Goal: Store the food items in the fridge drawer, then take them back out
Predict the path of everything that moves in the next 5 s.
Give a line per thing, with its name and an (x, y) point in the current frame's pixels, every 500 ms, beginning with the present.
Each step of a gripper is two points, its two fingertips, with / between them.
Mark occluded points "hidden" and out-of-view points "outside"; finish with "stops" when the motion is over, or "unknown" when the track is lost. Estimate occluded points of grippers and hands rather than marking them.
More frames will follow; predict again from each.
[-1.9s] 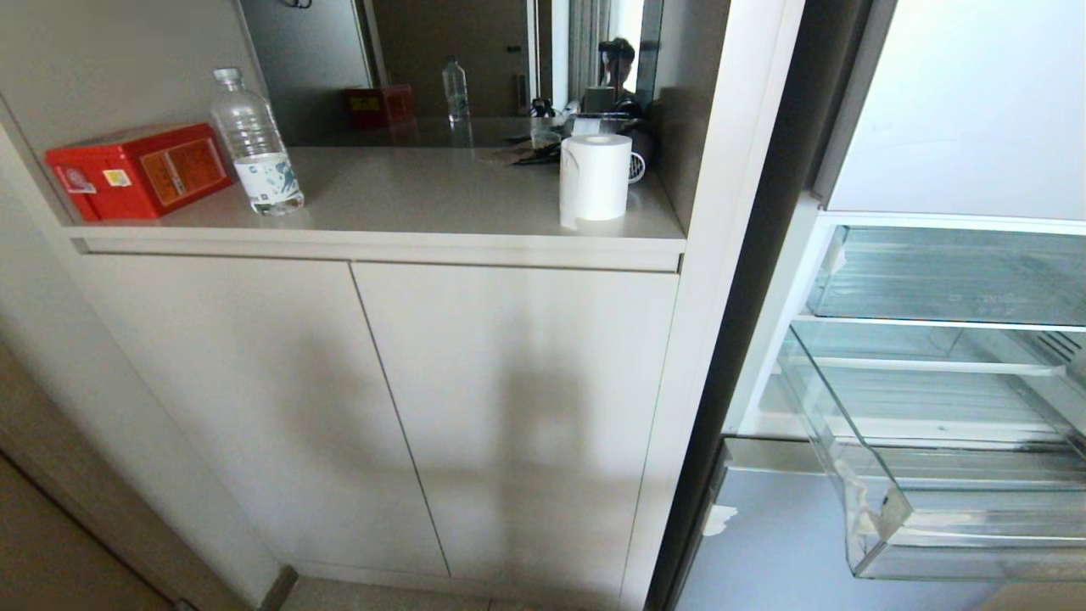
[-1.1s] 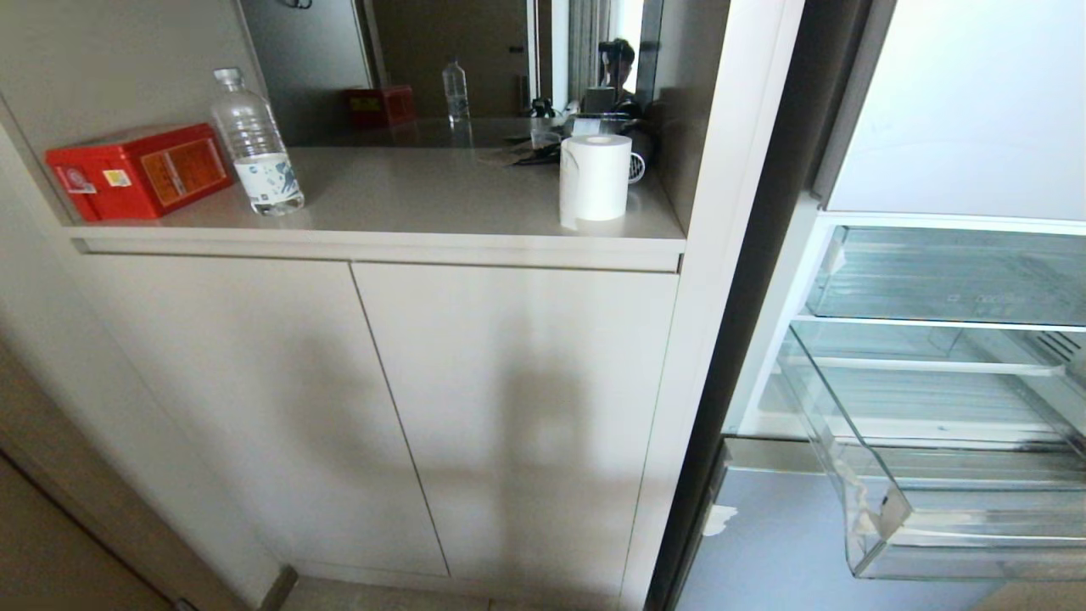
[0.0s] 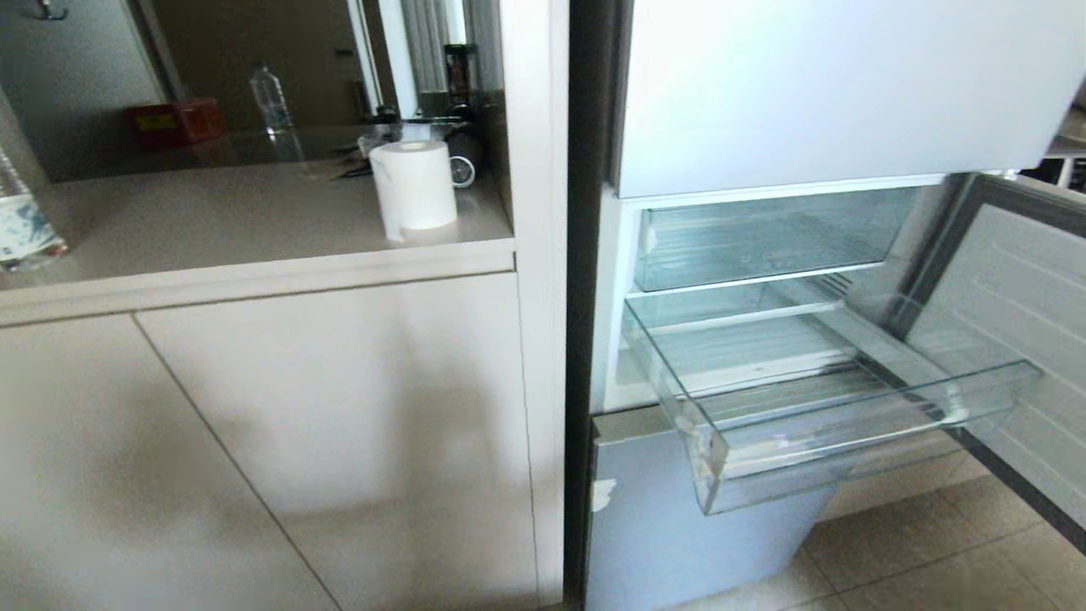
clear plastic fridge drawer: (798, 380) (685, 375) (572, 370) (467, 365) stops

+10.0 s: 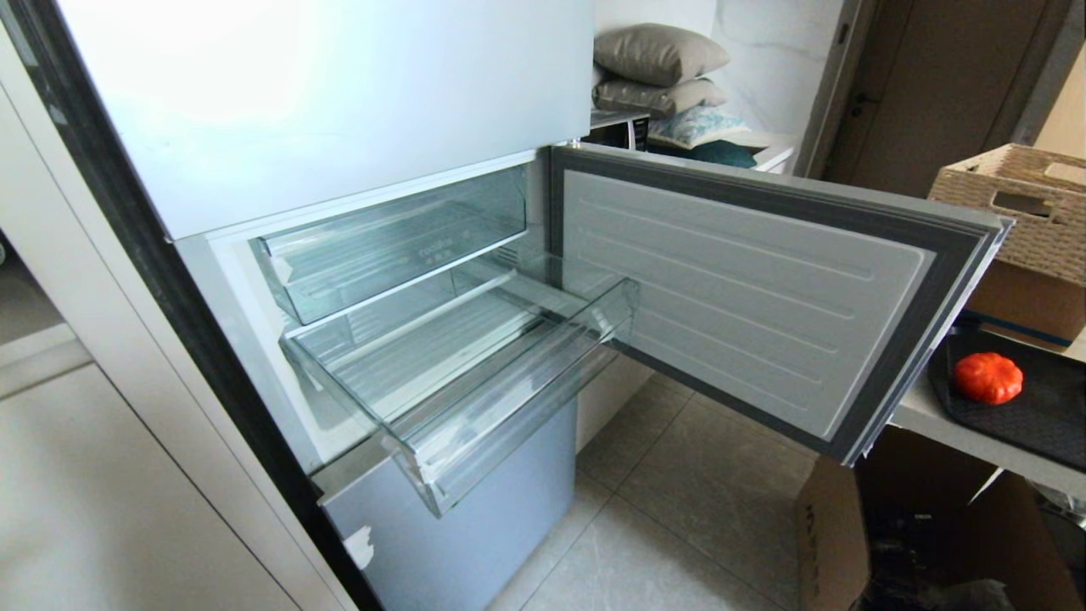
round red fruit: hidden hidden (999, 401) (889, 365) (761, 324) (649, 286) (759, 306) (845, 320) (896, 326) (906, 320) (891, 324)
clear plastic fridge drawer: (467, 365) (467, 365) (467, 365) (467, 365) (467, 365) (467, 365) (467, 365) (467, 365) (468, 365) (504, 364) (637, 361)
black robot gripper: outside outside (949, 395)/(1001, 373) (843, 362)/(893, 342) (721, 324)/(767, 306) (614, 290)/(657, 273) (711, 311)/(761, 289) (788, 325)/(841, 301) (837, 330)/(887, 306) (845, 324)/(895, 300) (831, 327)/(881, 304)

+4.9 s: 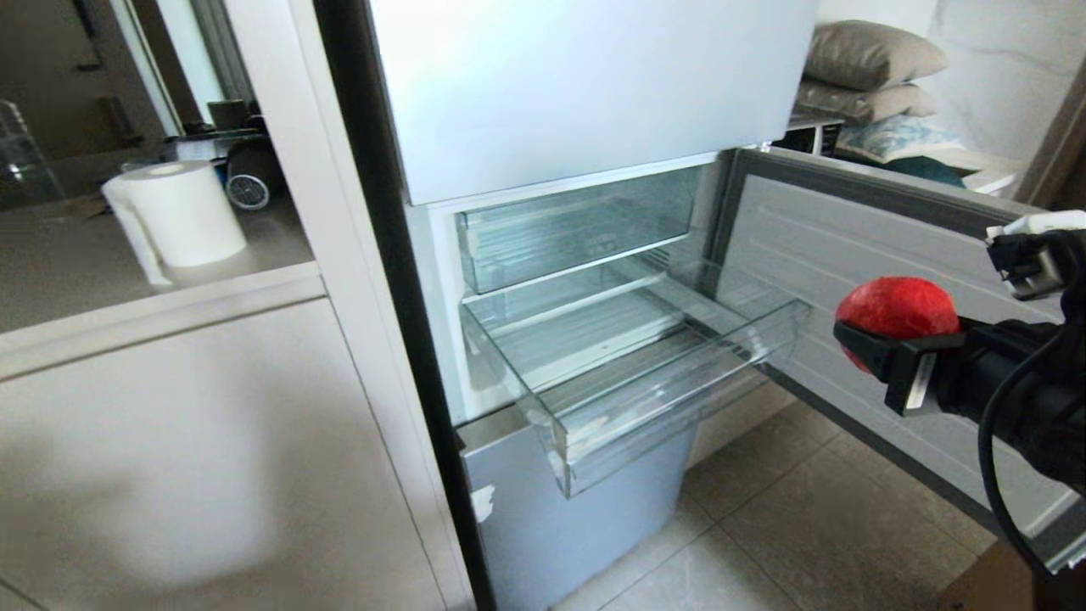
round red fruit: (896, 326) (856, 312) (796, 283) (738, 292) (713, 320) (697, 354) (673, 356) (640, 368) stops
clear plastic fridge drawer: (619, 358) (744, 375) stops
black robot gripper: (835, 329)/(886, 305) (801, 312)/(850, 293) (754, 282)/(799, 271) (706, 288)/(746, 280) (687, 308)/(729, 301) (687, 311)/(740, 304) (736, 286)/(791, 278) (893, 238)/(950, 227) outside outside outside

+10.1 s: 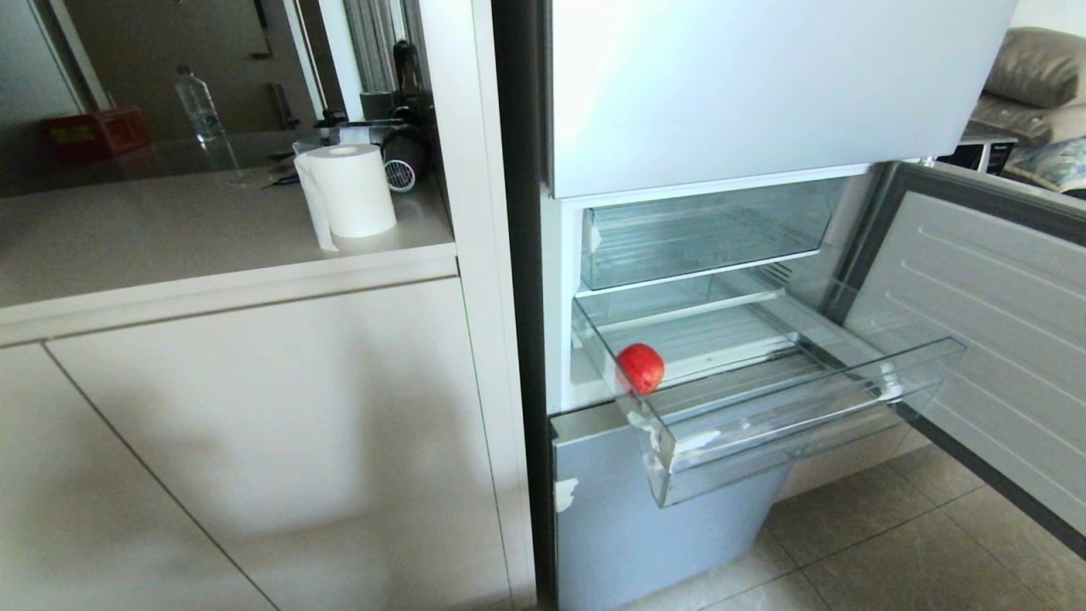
small orange pumpkin: hidden hidden hidden (1010, 165) (843, 282) (774, 311) (730, 339) (701, 364) (691, 368) stops
black robot gripper: outside outside outside (953, 153)/(931, 167) (799, 279)/(832, 275) (737, 307)/(771, 300) (698, 337)/(732, 327) (693, 332)/(734, 321) (739, 314)/(775, 303) (846, 369)/(868, 353) (853, 442)/(872, 422)

